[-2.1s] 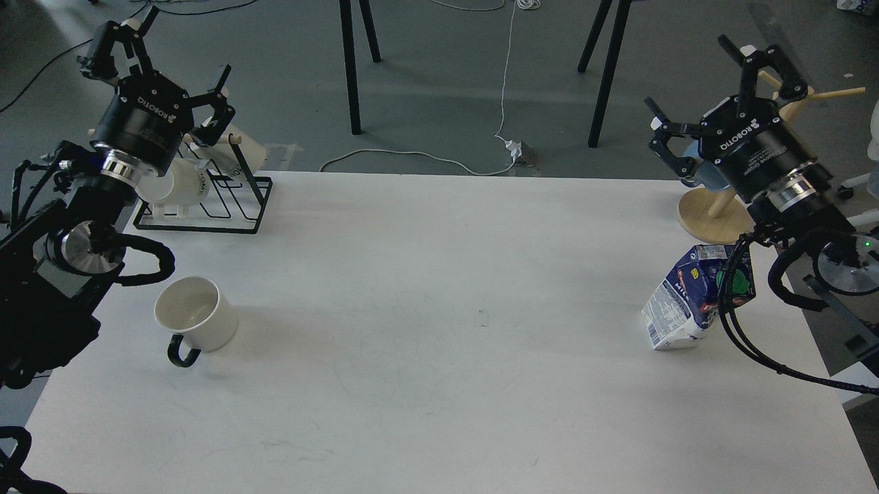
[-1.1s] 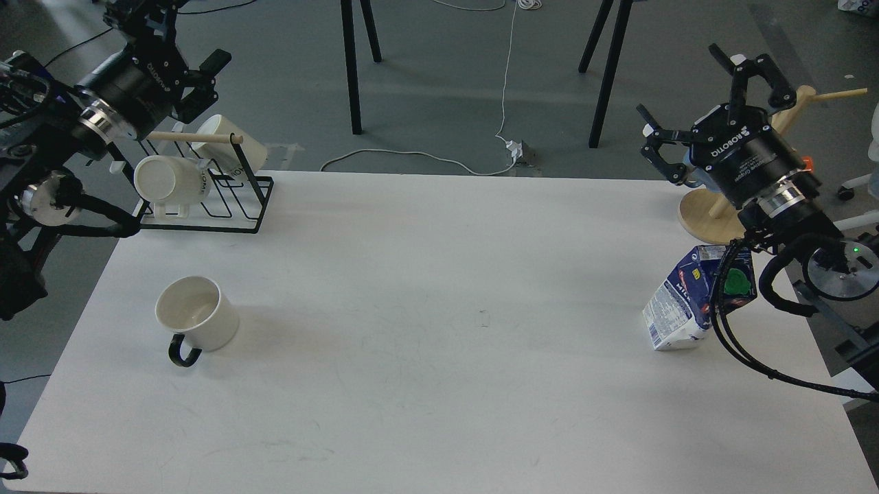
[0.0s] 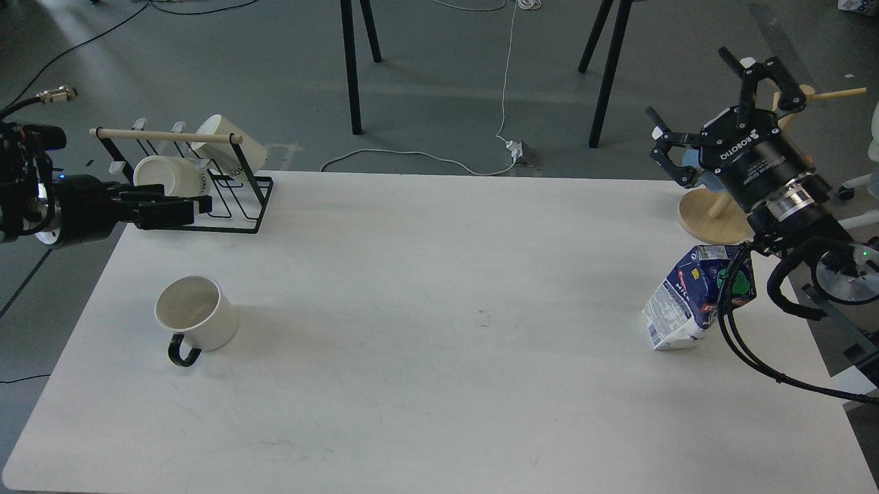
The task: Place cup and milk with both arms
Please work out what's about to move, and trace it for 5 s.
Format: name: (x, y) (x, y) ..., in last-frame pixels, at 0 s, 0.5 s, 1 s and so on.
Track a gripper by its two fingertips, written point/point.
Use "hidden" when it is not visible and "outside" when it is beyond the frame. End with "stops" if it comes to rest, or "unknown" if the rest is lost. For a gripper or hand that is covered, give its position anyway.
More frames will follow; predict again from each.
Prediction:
white mug with black handle: (196, 317) (196, 317) (196, 317) (200, 315) (210, 309) (220, 303) (282, 286) (426, 311) (442, 331) (448, 333) (449, 333)
robot's left gripper: (200, 206)/(154, 198) (194, 269)/(147, 255) (199, 294)/(153, 283) (196, 303)/(150, 294) (185, 301)/(176, 300) (185, 302)/(185, 302) (266, 260)/(266, 260) (415, 293)/(415, 293) (430, 310)/(428, 306) (441, 315)/(434, 304) (480, 257)/(443, 243)
robot's right gripper: (714, 61)/(648, 114) (714, 74)/(649, 126) (713, 78)/(648, 129) (713, 85)/(649, 136) (720, 89)/(656, 140) (720, 96)/(656, 146) (731, 91)/(665, 140) (752, 78)/(682, 125) (756, 82)/(687, 128) (767, 84)/(696, 129) (780, 71)/(705, 114)

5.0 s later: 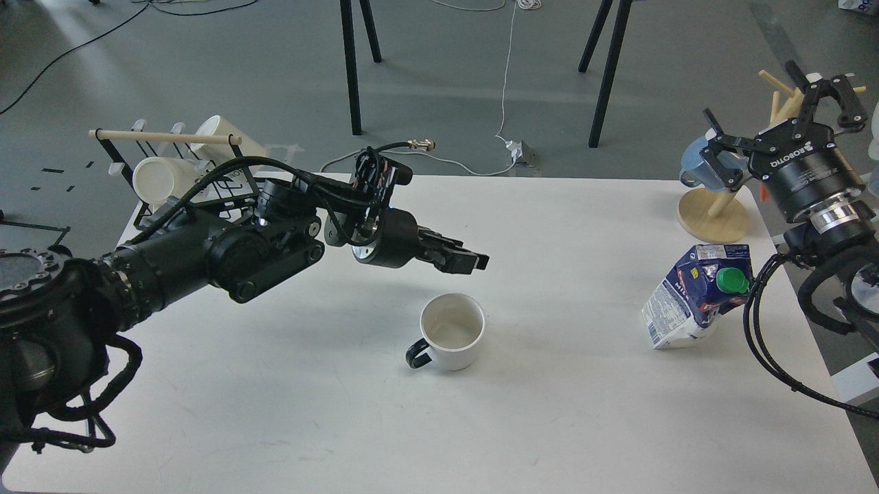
blue milk carton with green cap: (696, 295) (696, 295) (696, 295) (696, 295) (696, 295) (696, 295) (696, 295) (696, 295) (680, 291) (647, 285) (572, 277)
robot's left gripper: (481, 253)/(442, 240) (296, 70)/(301, 120) (198, 74)/(226, 126) (204, 116)/(230, 164) (213, 139)/(237, 185) (218, 156)/(242, 202) (222, 166)/(245, 211) (225, 171)/(248, 216) (231, 179)/(253, 224) (233, 182)/(255, 226) (232, 194)/(254, 238)
robot's right gripper: (780, 70)/(705, 114) outside/(842, 37) outside/(849, 246) (842, 391)/(776, 399) (769, 365)/(709, 373) (752, 335)/(693, 340) (748, 316)/(688, 321) (720, 299)/(680, 304) (699, 303)/(673, 307) (663, 291)/(637, 296) (583, 284)/(558, 293)

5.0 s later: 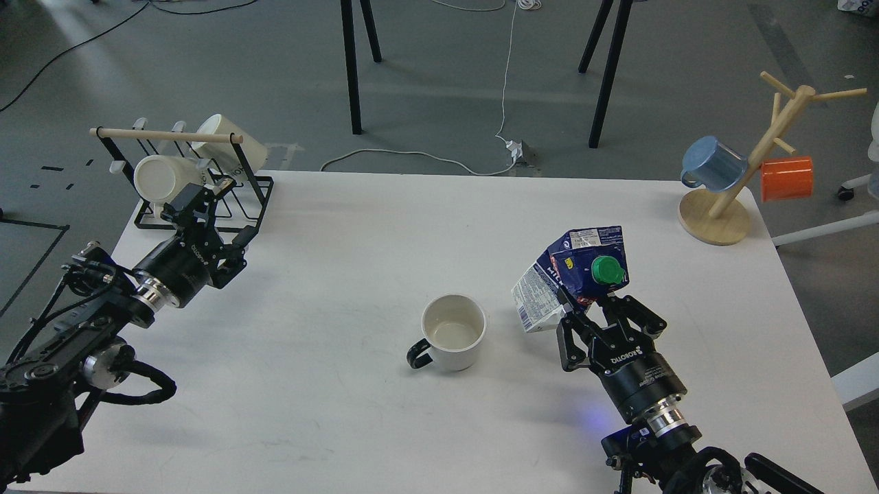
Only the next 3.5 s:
blue milk carton with green cap: (570, 277) (547, 306) (537, 317) (532, 323) (526, 329) stops
robot's right gripper: (583, 284)/(557, 293) (559, 309)/(535, 319) (549, 320)/(521, 332) (564, 323)/(512, 348) (585, 368)/(533, 395) (759, 298)/(697, 332) (704, 180)/(645, 224) unknown

